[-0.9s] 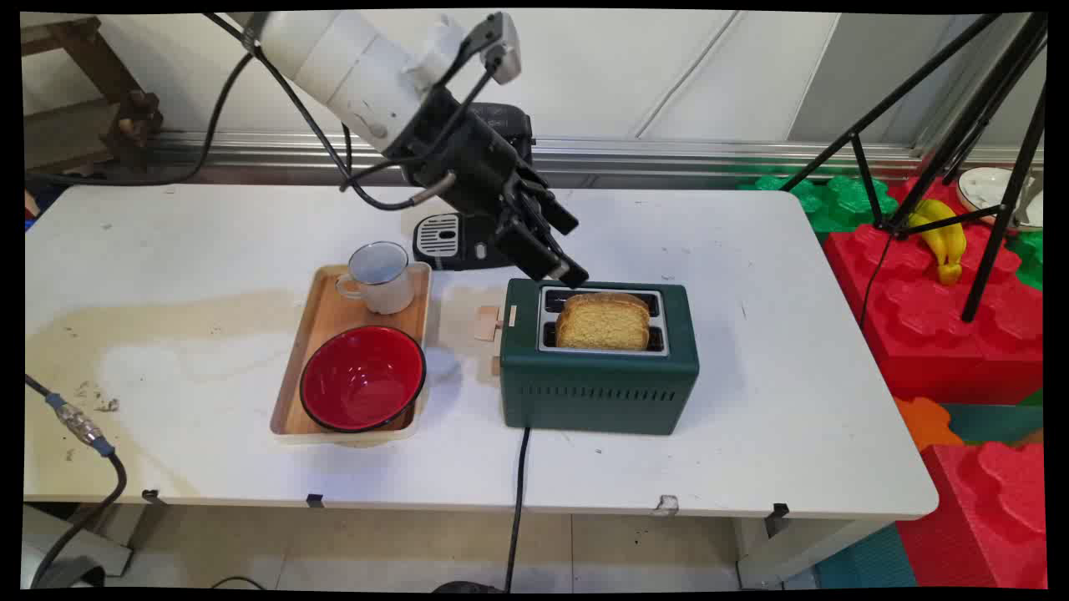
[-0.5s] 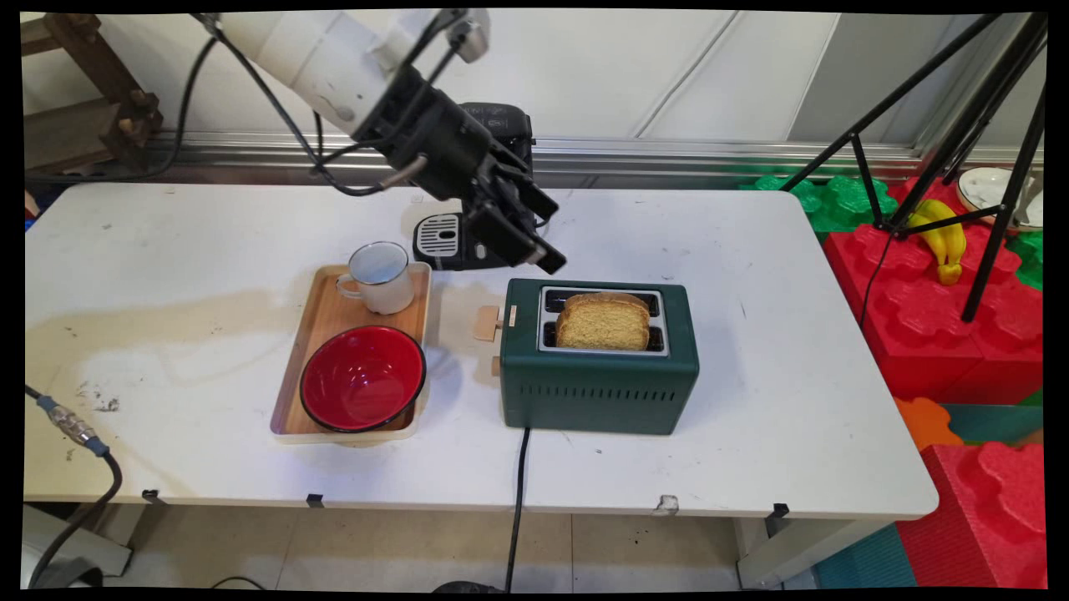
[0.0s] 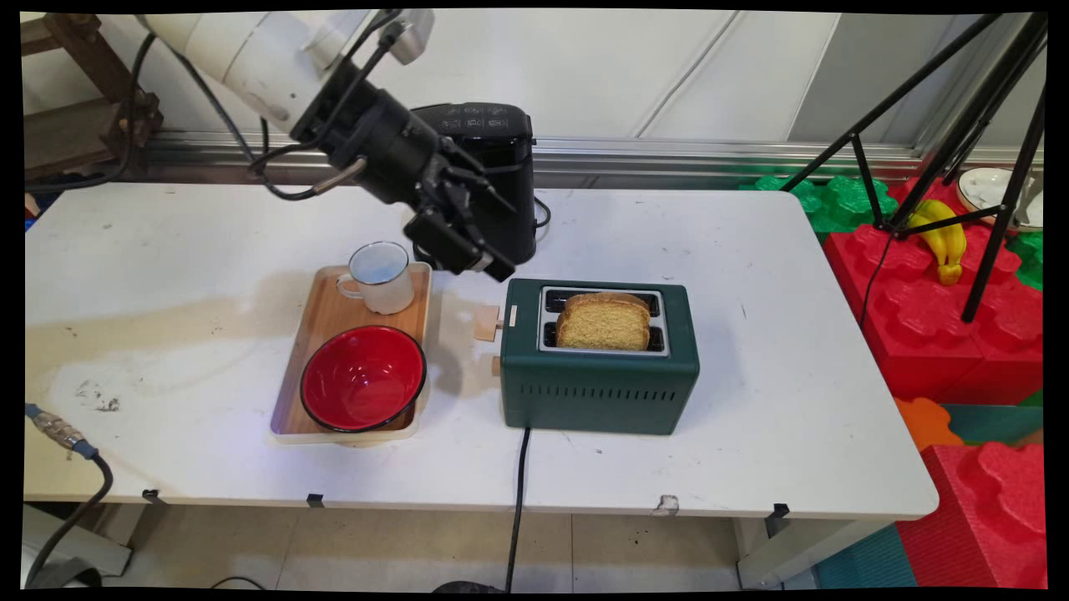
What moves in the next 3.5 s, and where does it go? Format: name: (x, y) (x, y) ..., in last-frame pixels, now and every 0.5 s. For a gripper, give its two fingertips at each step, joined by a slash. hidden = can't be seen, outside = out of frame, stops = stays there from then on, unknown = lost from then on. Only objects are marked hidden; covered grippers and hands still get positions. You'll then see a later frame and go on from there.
beige toaster lever: (486, 322) (486, 322) (486, 322) (486, 322) (486, 322) (486, 325) (488, 337) (490, 350)
black robot gripper: (504, 272)/(508, 214) (495, 281)/(499, 240) (487, 290)/(491, 266) (480, 299)/(485, 289) (481, 309)/(486, 300) (483, 320)/(488, 311) (487, 332)/(491, 324) (490, 345)/(495, 336)

